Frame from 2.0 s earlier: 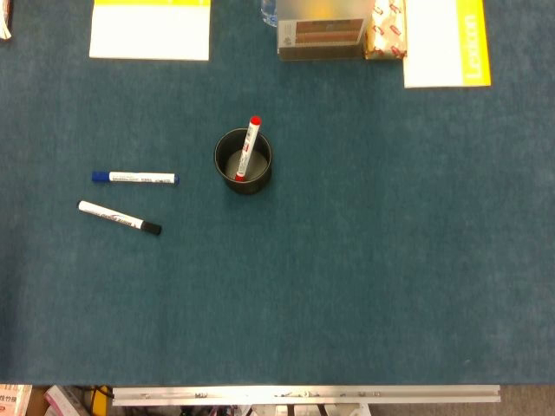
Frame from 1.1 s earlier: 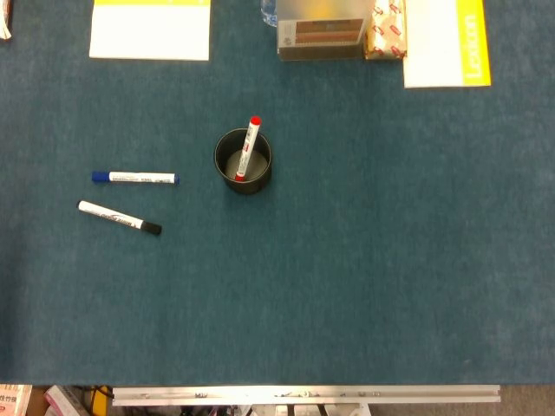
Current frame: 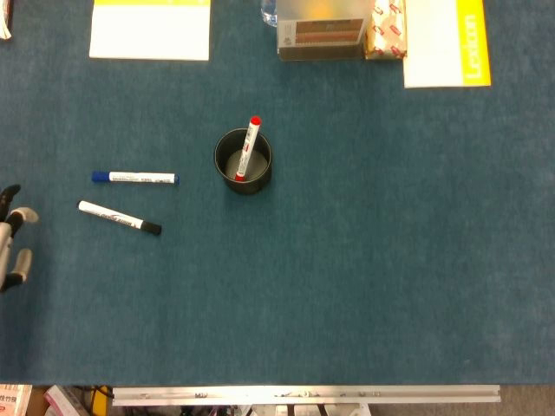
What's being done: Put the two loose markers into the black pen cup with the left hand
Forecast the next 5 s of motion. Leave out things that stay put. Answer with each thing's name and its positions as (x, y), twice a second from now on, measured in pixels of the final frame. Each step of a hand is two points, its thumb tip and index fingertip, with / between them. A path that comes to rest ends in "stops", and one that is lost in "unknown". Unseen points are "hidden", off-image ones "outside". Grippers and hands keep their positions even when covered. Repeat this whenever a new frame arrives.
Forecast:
white marker with black cap: (119, 218) (119, 218) (119, 218) (119, 218) (119, 218) (119, 218) (119, 218) (119, 218) (118, 220) (117, 219) (122, 203)
five-fingered robot hand: (27, 250)/(37, 219) (68, 233)/(78, 211) (91, 226)/(104, 204) (106, 226)/(117, 199) (109, 236)/(118, 199) (112, 236)/(122, 203) (121, 231)/(130, 205) (123, 226)/(128, 210) (121, 227)/(125, 214) (120, 225)/(123, 214) (127, 210)/(128, 198)

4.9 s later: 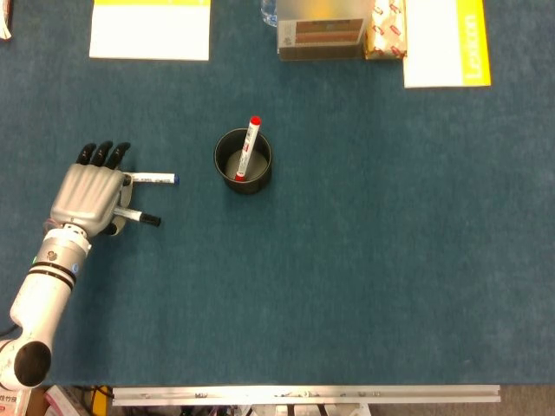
white marker with black cap: (118, 211) (137, 173) (155, 134) (164, 115) (182, 107) (196, 106) (217, 109) (239, 118) (258, 128) (262, 132) (258, 143)
five-fingered robot hand: (122, 218)/(124, 206) (144, 180)/(144, 167) (162, 141)/(157, 127) (170, 121)/(162, 109) (188, 112)/(179, 100) (203, 110)/(193, 99) (223, 114)/(213, 104) (245, 124)/(236, 113) (263, 134)/(255, 124) (268, 138)/(260, 128) (255, 132)/(247, 100)

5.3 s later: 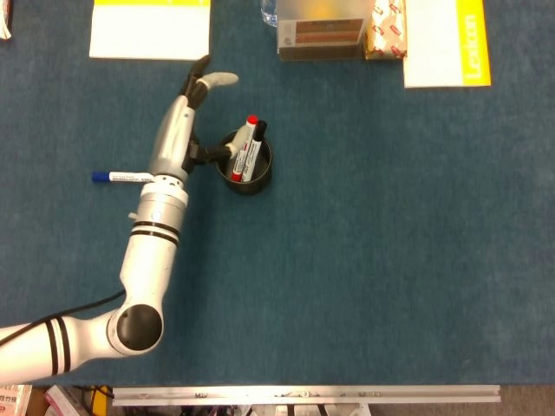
five-fingered robot hand: (245, 127)/(237, 79) (210, 127)/(207, 99) (165, 150)/(167, 128) (144, 162)/(147, 142) (141, 176)/(145, 157) (136, 182)/(138, 165) (129, 186)/(130, 170) (126, 185)/(127, 170) (120, 183)/(121, 169) (116, 184)/(116, 171) (111, 184)/(111, 174)

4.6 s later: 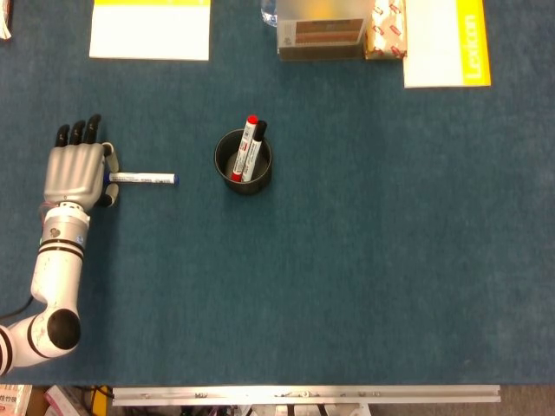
white marker with blue cap: (135, 178) (134, 179) (131, 180) (140, 179) (147, 176) (160, 168) (169, 158) (175, 146) (165, 138) (173, 137) (189, 144)
five-fingered robot hand: (115, 184)/(115, 172) (110, 185)/(110, 174) (107, 186)/(106, 175) (114, 185)/(114, 174) (120, 181)/(120, 170) (131, 172)/(132, 159) (140, 161)/(141, 148) (147, 149)/(149, 136) (136, 141)/(138, 128) (144, 140)/(146, 127) (159, 146)/(163, 132)

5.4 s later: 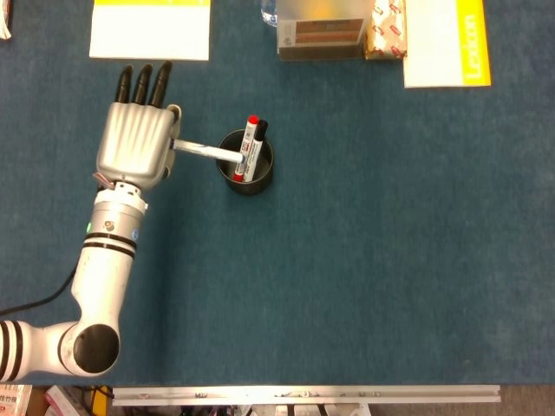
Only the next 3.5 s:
white marker with blue cap: (200, 150) (217, 160) (227, 165) stops
five-fingered robot hand: (171, 152)/(175, 138) (190, 158)/(195, 144) (211, 164)/(218, 150) (211, 169)/(245, 101) (197, 160)/(233, 82) (133, 149)/(150, 69) (56, 177)/(57, 133) (25, 203)/(25, 167)

